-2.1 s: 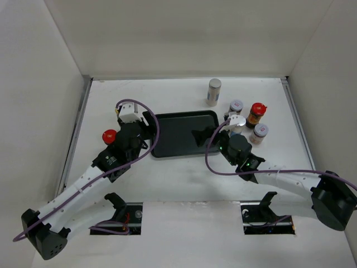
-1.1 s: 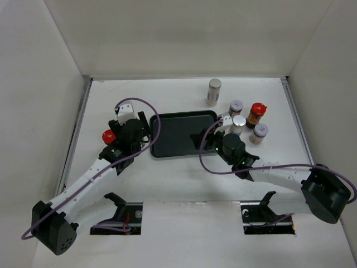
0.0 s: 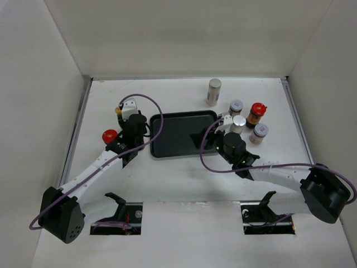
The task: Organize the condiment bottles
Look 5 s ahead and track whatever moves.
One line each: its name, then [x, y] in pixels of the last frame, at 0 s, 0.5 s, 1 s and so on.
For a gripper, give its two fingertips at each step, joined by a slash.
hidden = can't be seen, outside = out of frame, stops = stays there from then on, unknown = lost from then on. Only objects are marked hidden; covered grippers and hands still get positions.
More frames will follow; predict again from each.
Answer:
yellow-capped sauce bottle: [123, 121] [123, 121] [123, 121] [123, 121] hidden hidden hidden [124, 121] [131, 120] [146, 119] [170, 124]
robot's left gripper: [131, 123]/[138, 121] [135, 109]/[143, 108] [153, 103]/[161, 103] [156, 100]/[166, 99] [143, 98]/[160, 95] [116, 109]/[129, 102] [112, 113]/[124, 107] [115, 112]/[123, 108] [124, 111]/[131, 109] [134, 106]/[142, 105] [166, 112]/[174, 112]
robot's right gripper: [190, 134]/[201, 132] [192, 133]/[202, 131] [194, 130]/[204, 129] [194, 131]/[204, 129] [194, 130]/[205, 129] [194, 131]/[205, 129] [193, 132]/[204, 130] [193, 132]/[204, 130] [193, 132]/[204, 130] [194, 131]/[204, 129] [203, 126]/[213, 126]

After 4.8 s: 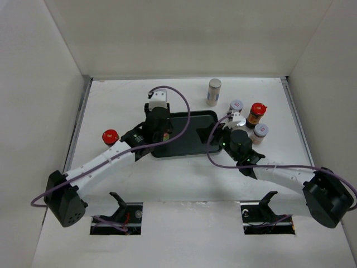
yellow-capped sauce bottle: [164, 127] [181, 118] hidden hidden [176, 111] [176, 111] [176, 111] [176, 111] [176, 111] hidden [176, 111]
robot's left gripper: [157, 113]/[165, 113] [178, 106]/[185, 107] [174, 100]/[181, 100] [170, 95]/[186, 95] [150, 88]/[170, 85] [105, 134]/[124, 125] [100, 142]/[116, 131] [104, 141]/[118, 132] [112, 140]/[126, 133] [163, 121]/[178, 120] [186, 111]/[200, 113]
robot's right gripper: [197, 128]/[208, 128] [207, 124]/[218, 126] [207, 125]/[217, 126] [207, 125]/[217, 127] [209, 125]/[215, 126] [206, 127]/[215, 128] [203, 128]/[214, 129] [203, 128]/[214, 129] [203, 128]/[214, 129] [212, 123]/[223, 125] [220, 121]/[230, 124]

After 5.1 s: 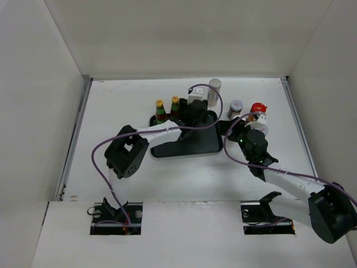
red-lidded sauce jar: [256, 115] [256, 115] [256, 115] [256, 115] [256, 115] [256, 115] [256, 115] hidden [217, 97] [210, 109] [209, 111]
robot's left gripper: [187, 109]/[201, 111] [185, 106]/[201, 107] [189, 94]/[210, 95] [175, 91]/[183, 91] [123, 132]/[130, 127] [126, 141]/[136, 133] [127, 140]/[137, 132] stops
robot's right gripper: [220, 121]/[230, 124] [219, 121]/[230, 125] [217, 122]/[225, 124] [226, 115]/[227, 116] [254, 101]/[268, 109] [251, 107]/[267, 114] [251, 112]/[264, 117] [251, 97]/[266, 102] [210, 91]/[224, 91] [204, 104]/[217, 105] [203, 108]/[217, 109]

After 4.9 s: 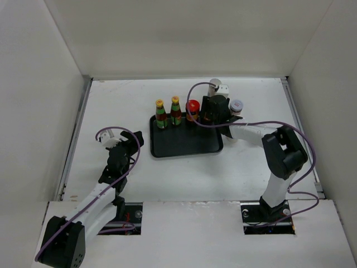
silver-lidded white shaker with blue label: [237, 128] [237, 128] [237, 128] [237, 128] [216, 124] [176, 135] [163, 138] stops
robot's right gripper: [203, 108]/[216, 109] [204, 98]/[220, 101] [233, 105]/[249, 110] [230, 121]/[245, 124] [220, 117]/[233, 117] [163, 129]/[175, 125] [153, 135]/[167, 129] [160, 116]/[177, 110] [214, 85]/[231, 87] [206, 83]/[222, 83] [210, 84]/[221, 84]

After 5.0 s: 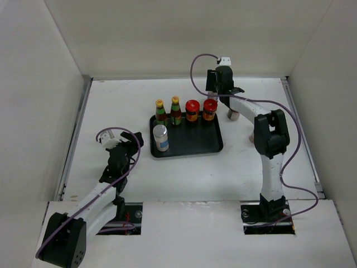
silver-lidded white shaker with blue label: [214, 92] [219, 86] [192, 126] [180, 139] [177, 137] stops
small dark jar with white lid: [235, 110] [235, 110] [235, 110] [235, 110] [235, 110] [235, 110] [235, 110] [234, 115] hidden [196, 139] [192, 138]
robot's right gripper: [209, 84]/[221, 84] [222, 65]/[236, 67] [187, 117]/[199, 114] [174, 131]/[185, 127] [167, 129]/[184, 123] [228, 94]/[239, 98] [229, 99]/[243, 104] [232, 106]/[244, 109] [215, 116]/[229, 117] [185, 134]/[199, 132] [215, 116]/[222, 116]

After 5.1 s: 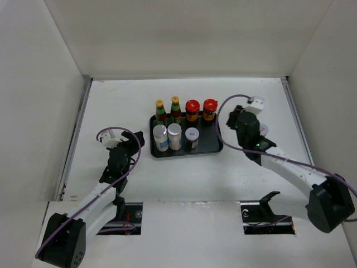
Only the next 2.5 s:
small tan jar with white lid: [258, 134] hidden hidden [219, 133] [210, 137] [209, 136]
robot's left gripper: [130, 139]/[140, 132] [133, 140]/[144, 133] [133, 139]/[144, 132] [130, 142]/[144, 132] [124, 140]/[138, 129] [121, 141]/[136, 128]
robot's right gripper: [230, 113]/[236, 114] [253, 124]/[270, 133] [253, 126]/[264, 132] [212, 125]/[225, 126] [202, 125]/[219, 126] [229, 117]/[246, 124]

